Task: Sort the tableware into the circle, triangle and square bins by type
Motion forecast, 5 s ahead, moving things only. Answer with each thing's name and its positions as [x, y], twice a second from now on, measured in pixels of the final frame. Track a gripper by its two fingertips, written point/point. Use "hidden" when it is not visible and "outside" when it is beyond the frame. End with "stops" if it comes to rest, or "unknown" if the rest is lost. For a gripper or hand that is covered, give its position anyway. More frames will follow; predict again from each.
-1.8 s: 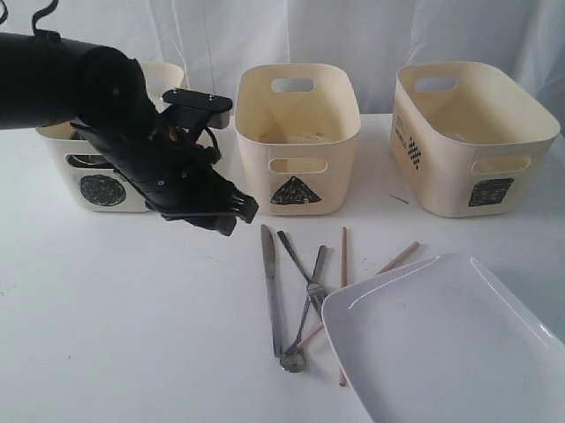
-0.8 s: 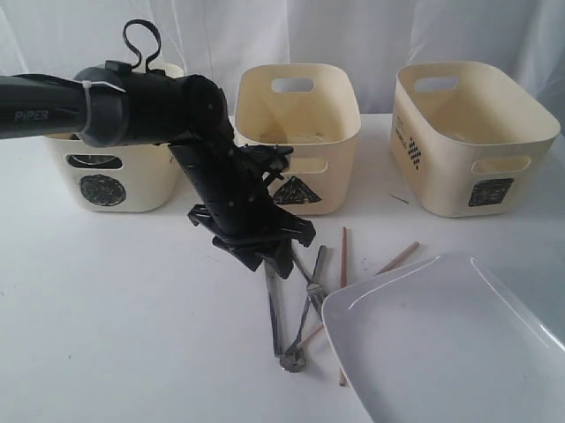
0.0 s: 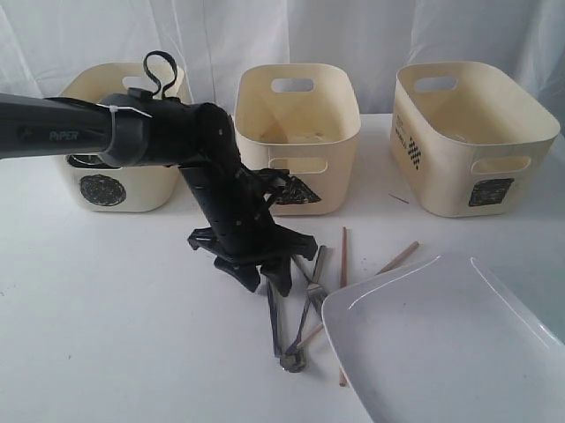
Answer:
metal knife: [272, 290] [272, 290] [272, 290] [272, 290] [272, 290] [272, 290] [272, 290] [272, 290] [263, 292] [251, 264] [265, 196]
robot's left gripper: [300, 238]/[338, 239] [293, 245]/[331, 246] [290, 219]/[329, 222] [266, 227]/[304, 239] [297, 197]/[335, 203] [310, 219]/[354, 221] [298, 240]/[356, 237] [298, 256]/[355, 253] [308, 262]/[324, 262] [294, 236]/[309, 238] [294, 185]/[311, 188]

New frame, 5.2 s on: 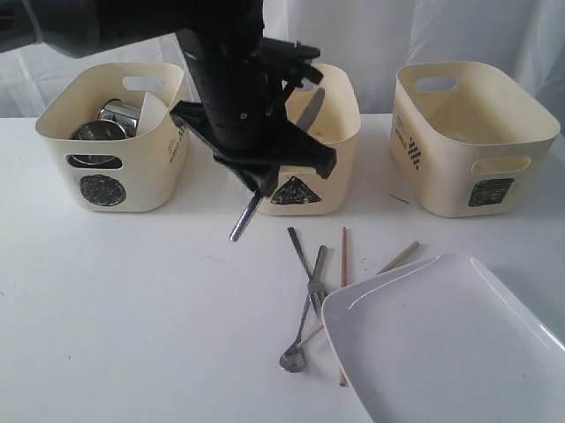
metal knife: [277, 164] [298, 70] [293, 59] [298, 120] [299, 137] [300, 154] [301, 161] [301, 161] [301, 161] [301, 161] hidden
robot's left gripper: [309, 134]/[326, 137] [331, 14]/[347, 16] outside [319, 31]/[356, 34] outside outside outside/[354, 3] [311, 66]/[356, 79] outside [317, 68]/[366, 63] [338, 170]/[385, 179]

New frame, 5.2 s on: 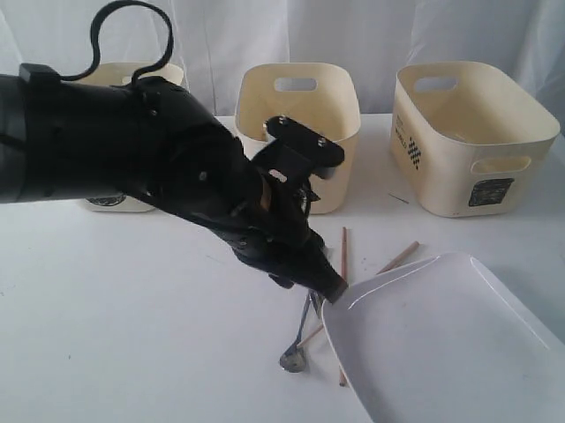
robot's left gripper: [347, 191]/[390, 215] [368, 180]/[412, 199] [358, 156]/[386, 161] [350, 178]/[390, 183] [329, 191]/[365, 195] [332, 191]/[368, 197] [316, 195]/[350, 206] [280, 138]/[319, 153] [118, 95]/[166, 120] outside outside

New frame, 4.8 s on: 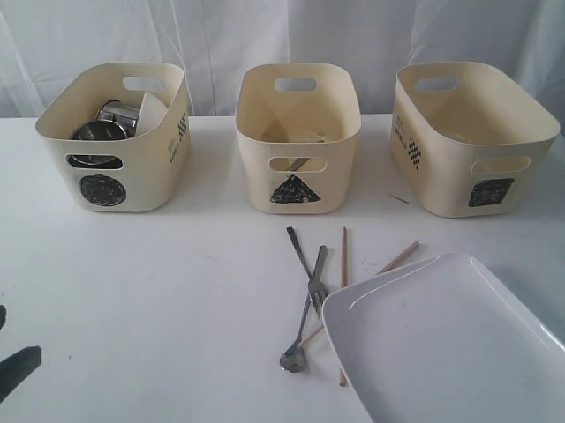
robot's left gripper: outside/[2, 314] outside/[3, 390] outside outside stops
robot's right gripper: outside outside outside outside outside outside outside outside outside [548, 147]/[548, 147] [402, 202]/[403, 202]

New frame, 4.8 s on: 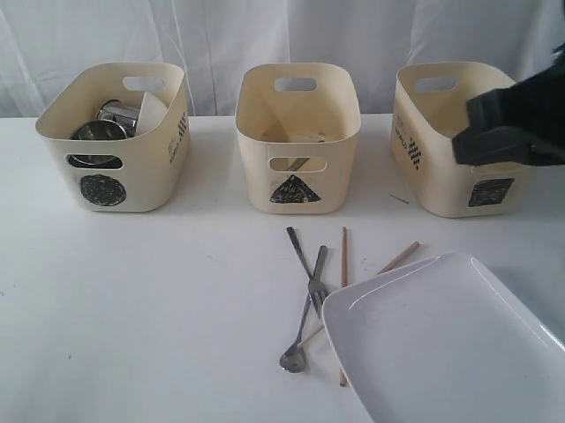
metal fork: [308, 272] [308, 272] [308, 272] [308, 272] [308, 272] [308, 272] [303, 274] [310, 263] [316, 254] stops
robot's right gripper: [459, 154]/[459, 154] [333, 229]/[353, 218] [276, 240]/[303, 226] [293, 255]/[318, 240] [291, 262]/[315, 247] [289, 266]/[313, 252] [290, 273]/[308, 263] [296, 265]/[299, 263] [268, 220]/[269, 220] [276, 242]/[285, 237] [307, 251]/[321, 243]

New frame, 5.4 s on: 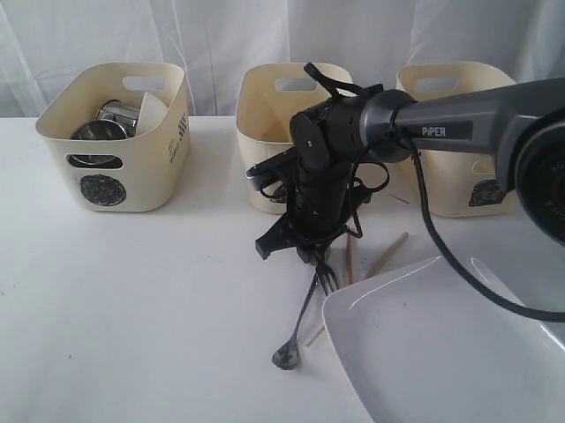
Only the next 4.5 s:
metal fork: [316, 254] [315, 257] [295, 267] [265, 268] [239, 213] [213, 130] [239, 66] [272, 69] [285, 113] [292, 162]
long metal spoon: [303, 310] [303, 310] [298, 310] [286, 310] stops
robot's right gripper: [303, 257]/[317, 249] [300, 264]/[314, 257] [291, 270]/[294, 269] [258, 280]/[261, 278] [246, 230]/[249, 228] [210, 128]/[213, 126] [230, 64]/[233, 63] [278, 73]/[281, 72] [276, 85]/[291, 80] [279, 103]/[300, 94]

